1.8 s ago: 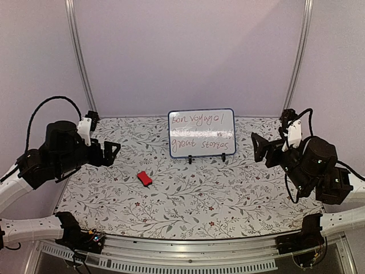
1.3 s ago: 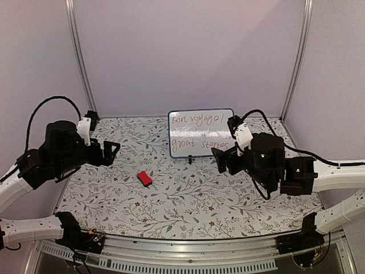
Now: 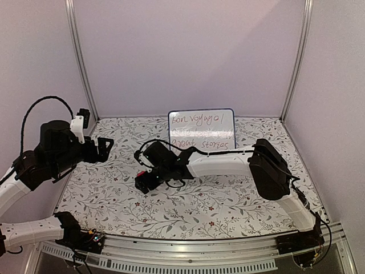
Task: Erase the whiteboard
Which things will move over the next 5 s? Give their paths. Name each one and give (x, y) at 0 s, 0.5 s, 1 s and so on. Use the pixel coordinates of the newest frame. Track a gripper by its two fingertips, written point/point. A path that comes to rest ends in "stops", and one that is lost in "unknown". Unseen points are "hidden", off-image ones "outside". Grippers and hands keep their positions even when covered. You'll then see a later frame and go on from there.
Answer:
red eraser: (144, 179) (144, 179) (144, 179) (144, 178) (150, 176) (175, 169) (208, 159) (241, 149) (249, 149) stops
robot's left gripper: (90, 139)/(112, 141) (90, 139)/(112, 141) (89, 139)/(112, 140) (89, 138)/(112, 139) (89, 138)/(111, 139) (91, 139)/(114, 141) (116, 146)/(139, 147) (155, 147)/(178, 150) (179, 153)/(198, 155) (185, 158)/(200, 160) (186, 162)/(196, 163)
robot's right gripper: (137, 186)/(152, 175) (141, 184)/(154, 176) (141, 179)/(150, 173) (140, 179)/(150, 172) (143, 180)/(149, 175) (158, 179)/(164, 175) (209, 161)/(216, 159) (241, 148)/(248, 148) (247, 152)/(253, 152) stops

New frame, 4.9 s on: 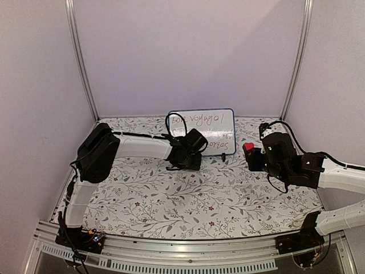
red eraser: (249, 151) (246, 152) (244, 153) (243, 153) (242, 152) (240, 153) (241, 153) (242, 154) (243, 155) (244, 156) (241, 158)
blue-framed whiteboard: (202, 133) (202, 133) (203, 133) (194, 136) (174, 142) (169, 147) (169, 151) stops
robot's left gripper: (186, 162)/(196, 164) (185, 159)/(194, 160) (187, 159)/(190, 159) (179, 162)/(181, 162) (162, 174)/(164, 173) (164, 182)/(167, 181) (167, 185)/(169, 184) (168, 192)/(179, 189) (161, 198)/(185, 194) (163, 185)/(190, 184) (132, 134)/(156, 132)
robot's right gripper: (246, 153)/(253, 153) (244, 154)/(250, 154) (240, 156)/(247, 156) (240, 157)/(246, 157) (238, 155)/(244, 155) (237, 155)/(243, 155) (238, 155)/(244, 155) (239, 155)/(245, 155) (240, 158)/(247, 158) (242, 157)/(248, 157) (238, 159)/(244, 159)

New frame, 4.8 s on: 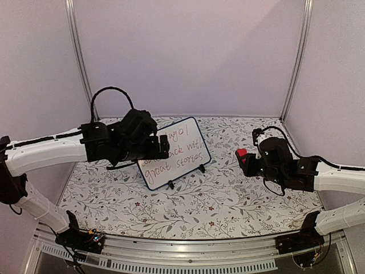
red eraser: (243, 156) (236, 160) (227, 165) (223, 168) (220, 167) (216, 167) (209, 163) (201, 162) (186, 159) (169, 162) (154, 164)
blue-framed whiteboard: (171, 153) (171, 153) (171, 153) (171, 153) (171, 157) (172, 160) stops
robot's left gripper: (142, 148)/(169, 147) (117, 130)/(136, 125) (129, 142)/(139, 138) (133, 141)/(138, 138) (137, 146)/(141, 144) (137, 139)/(143, 136) (146, 143)/(153, 140) (150, 146)/(156, 145) (153, 146)/(155, 146) stops
robot's right gripper: (240, 159)/(246, 159) (234, 163)/(239, 162) (224, 167)/(230, 166) (221, 171)/(227, 169) (217, 170)/(223, 168) (213, 171)/(219, 169) (206, 165)/(212, 162) (199, 166)/(205, 163) (183, 163)/(188, 160) (158, 168)/(164, 164) (148, 167)/(153, 162)

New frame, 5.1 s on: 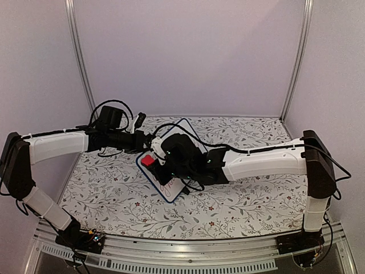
red eraser: (151, 164) (150, 166) (150, 166) (150, 164) (154, 169) (156, 171) (151, 167) (148, 164) (149, 166) (151, 168) (154, 168)
robot's right gripper: (148, 168)/(154, 164) (149, 169)/(154, 165) (149, 169)/(155, 164) (148, 164)/(154, 160) (154, 171)/(159, 167) (156, 176)/(162, 172) (148, 168)/(154, 164) (148, 168)/(153, 164) (155, 180)/(161, 176) (149, 169)/(155, 165) (148, 165)/(154, 161)

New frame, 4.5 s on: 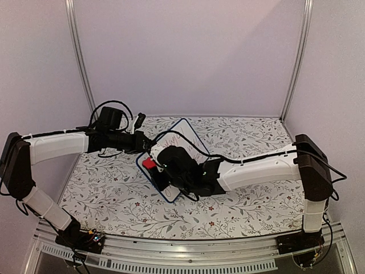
red eraser: (151, 168) (153, 168) (156, 169) (158, 169) (158, 168) (157, 166) (154, 166) (150, 166) (150, 166) (155, 165) (158, 162)
robot's right gripper: (150, 170)/(156, 166) (148, 164)/(153, 161) (159, 174)/(165, 171) (155, 167)/(161, 164) (150, 162)/(156, 158) (155, 169)/(161, 165) (157, 169)/(162, 166) (147, 165)/(152, 161) (148, 173)/(153, 169) (158, 177)/(163, 173) (157, 163)/(163, 160)

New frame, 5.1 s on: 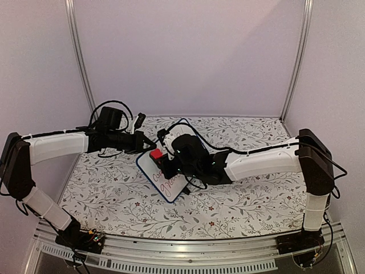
red eraser: (158, 158) (161, 163) (163, 165) (160, 162) (161, 163) (163, 167) (162, 161) (164, 157) (168, 161) (167, 158) (165, 154)
robot's right gripper: (157, 160)/(162, 158) (159, 165)/(164, 162) (161, 169)/(167, 166) (161, 167)/(166, 164) (157, 164)/(163, 161) (163, 170)/(168, 167) (161, 161)/(167, 158) (163, 160)/(168, 157) (168, 164)/(174, 162) (166, 159)/(171, 157) (162, 155)/(168, 153)

